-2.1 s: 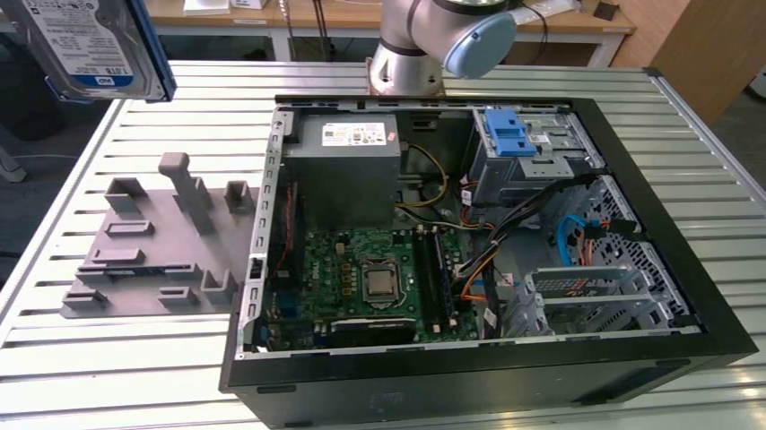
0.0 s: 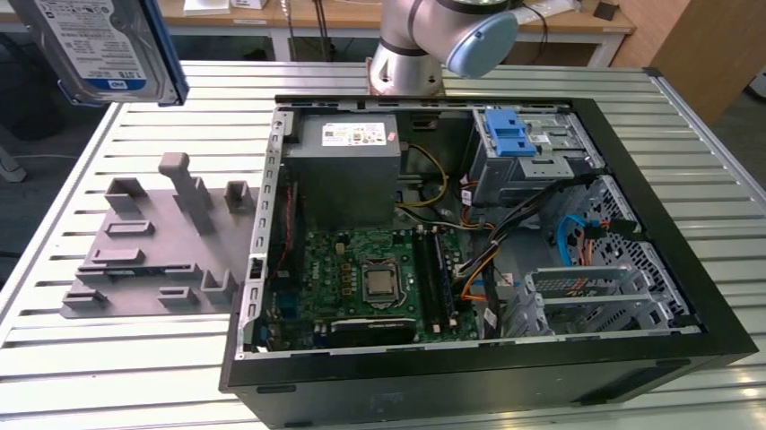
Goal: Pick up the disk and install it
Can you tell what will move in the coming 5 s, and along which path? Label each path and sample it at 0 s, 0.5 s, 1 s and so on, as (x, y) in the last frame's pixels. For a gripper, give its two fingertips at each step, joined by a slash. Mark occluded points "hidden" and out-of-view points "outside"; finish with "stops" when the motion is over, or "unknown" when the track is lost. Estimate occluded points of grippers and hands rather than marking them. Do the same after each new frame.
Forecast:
hard disk in blue caddy: (101, 38) (105, 40) (110, 43) (115, 46) (121, 49) (127, 52) (132, 53) (138, 55) (146, 57) (155, 59) (162, 62)
gripper: outside outside outside/(39, 1) outside/(44, 3) outside/(50, 6) outside/(55, 9) outside/(60, 10) outside/(65, 11) outside/(75, 12) outside/(88, 15) (107, 2)/(93, 18)

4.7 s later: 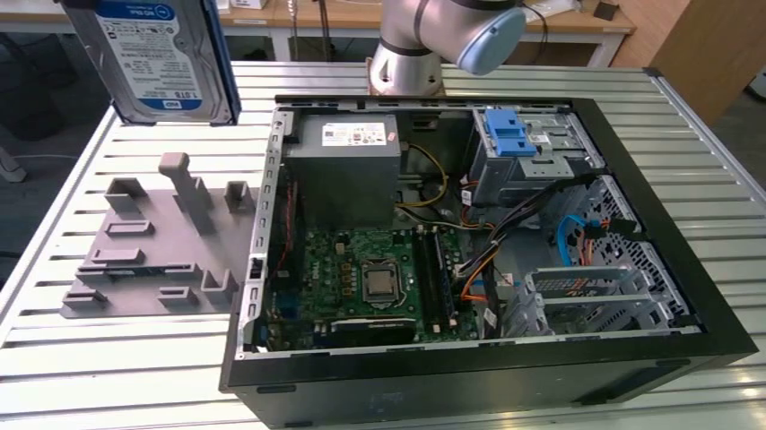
hard disk in blue caddy: (159, 60) (164, 64) (170, 67) (182, 69) (194, 70) (201, 72) (209, 75) (218, 77) (228, 77) (237, 77) (247, 77)
gripper: outside/(91, 16) (107, 4)/(93, 20) (110, 8)/(97, 25) (126, 9)/(113, 26) (143, 10)/(131, 27) (145, 14)/(134, 31) (150, 18)/(138, 35) (170, 19)/(160, 37) (183, 20)/(174, 38) (191, 20)/(182, 38) (199, 21)/(191, 38)

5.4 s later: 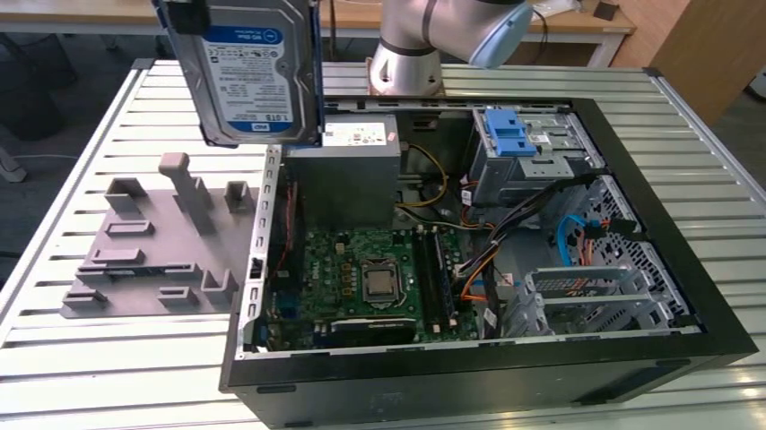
hard disk in blue caddy: (255, 78) (266, 78) (276, 78) (285, 78) (292, 78) (299, 78) (306, 78) (314, 78) (321, 78) (334, 78) (347, 78)
gripper: (206, 21)/(197, 39) (216, 21)/(209, 39) (228, 21)/(221, 39) (238, 21)/(231, 39) (246, 22)/(240, 39) (254, 22)/(248, 39) (261, 22)/(257, 39) (268, 22)/(263, 40) (275, 23)/(271, 40) (287, 24)/(284, 41) (304, 24)/(301, 41)

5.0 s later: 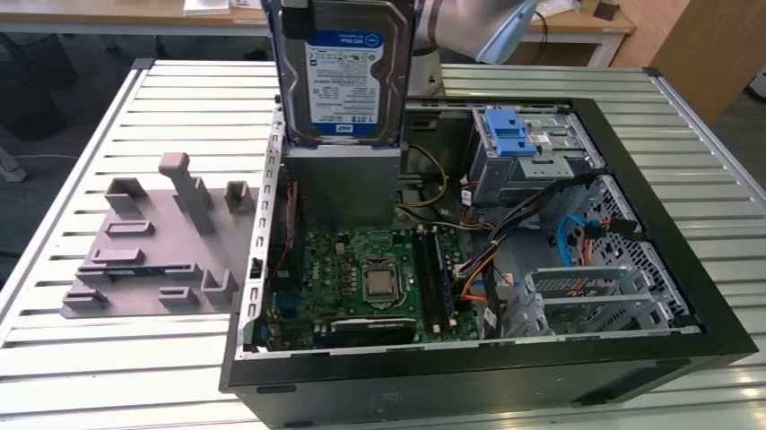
hard disk in blue caddy: (347, 78) (359, 78) (371, 78) (381, 78) (387, 78) (390, 78) (392, 79) (393, 80) (393, 87) (394, 94) (395, 100)
gripper: (304, 24)/(301, 41) (317, 25)/(315, 42) (329, 25)/(328, 43) (338, 26)/(338, 43) (345, 26)/(345, 43) (349, 27)/(349, 44) (350, 27)/(350, 44) (350, 29)/(351, 46) (351, 36)/(351, 54) (351, 44)/(351, 63) (351, 50)/(352, 70)

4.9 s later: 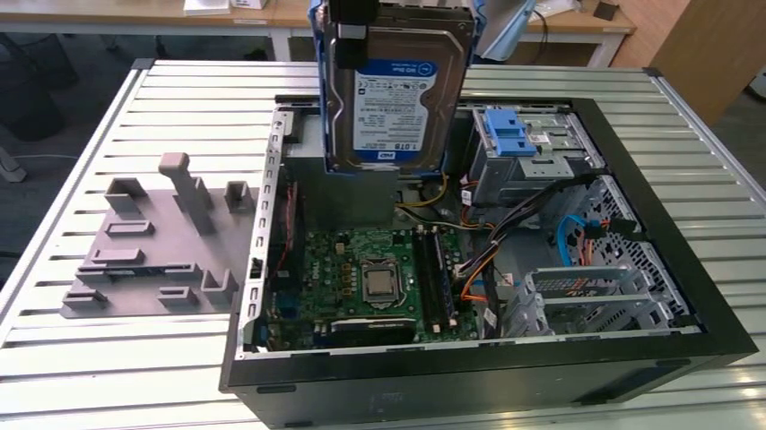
hard disk in blue caddy: (395, 99) (397, 103) (400, 108) (404, 118) (411, 121) (418, 125) (420, 133) (423, 142) (431, 147) (436, 153) (438, 161)
gripper: (351, 50)/(352, 69) (352, 52)/(353, 72) (356, 58)/(357, 78) (359, 69)/(359, 90) (371, 71)/(372, 92) (375, 74)/(376, 95) (376, 82)/(377, 104) (377, 93)/(379, 117) (387, 98)/(390, 122) (391, 103)/(393, 126) (392, 114)/(395, 139)

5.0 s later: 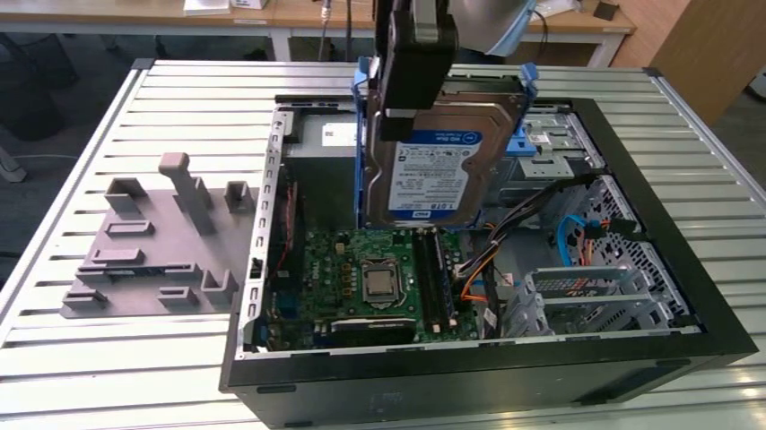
hard disk in blue caddy: (438, 161) (451, 168) (463, 173) (467, 173) (472, 178) (479, 188) (495, 198) (501, 207) (508, 213) (519, 213) (522, 215)
gripper: (392, 114)/(395, 139) (402, 123)/(406, 148) (419, 127)/(424, 152) (422, 125)/(426, 151) (427, 131)/(432, 158) (433, 144)/(439, 171) (451, 153)/(458, 181) (458, 167)/(465, 196) (463, 169)/(470, 198) (474, 169)/(483, 198) (475, 171)/(484, 201)

